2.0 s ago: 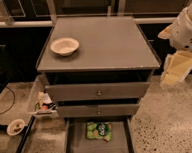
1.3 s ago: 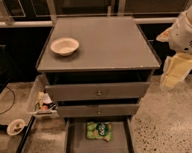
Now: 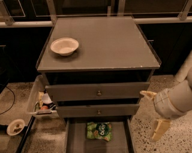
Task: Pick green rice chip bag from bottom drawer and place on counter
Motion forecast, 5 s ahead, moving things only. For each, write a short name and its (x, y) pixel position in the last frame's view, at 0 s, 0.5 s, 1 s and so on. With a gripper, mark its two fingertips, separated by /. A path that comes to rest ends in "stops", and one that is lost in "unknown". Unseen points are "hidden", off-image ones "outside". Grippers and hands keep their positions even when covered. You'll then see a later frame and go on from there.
white robot gripper with yellow fingers: (140, 93)/(153, 140) (135, 100)/(147, 146) (134, 102)/(144, 146) (129, 108)/(136, 149) (125, 110)/(129, 149) (124, 111)/(128, 150) (122, 114)/(124, 150) (117, 117)/(119, 151) (114, 120)/(116, 151) (112, 120)/(114, 150) (110, 120)/(113, 148)

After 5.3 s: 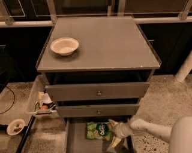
white robot gripper with yellow fingers: (109, 120)/(112, 147) (107, 120)/(110, 145) (108, 120)/(108, 145) (107, 120)/(105, 145) (106, 120)/(103, 144) (105, 120)/(101, 143) (104, 122)/(101, 140) (102, 125)/(100, 136) (102, 127)/(100, 135) stops

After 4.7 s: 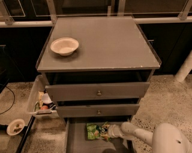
green rice chip bag: (99, 132) (99, 133) (100, 132) (103, 131) (107, 131) (106, 133) (104, 135) (104, 129) (108, 116) (115, 103) (118, 97)
white robot gripper with yellow fingers: (102, 127)/(100, 135) (102, 128)/(101, 136) (104, 127)/(103, 134) (107, 127)/(106, 134) (111, 126)/(110, 134) (110, 128)/(109, 136) (107, 129)/(106, 137) (108, 123)/(108, 131) (112, 112)/(112, 120) (119, 98)/(120, 107) (122, 93)/(123, 102)

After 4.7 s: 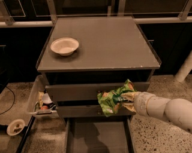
green rice chip bag: (117, 100) (119, 96) (122, 82) (127, 64) (131, 46) (129, 42) (127, 39) (122, 36) (112, 33) (113, 35) (114, 38)
white robot gripper with yellow fingers: (121, 95)/(122, 104) (123, 91)/(124, 101) (127, 78)/(128, 87) (132, 59)/(132, 69) (137, 40)/(136, 51) (135, 36)/(134, 46) (132, 32)/(132, 42) (127, 29)/(127, 39) (118, 26)/(118, 36) (119, 29)/(118, 37) (119, 31)/(119, 39)

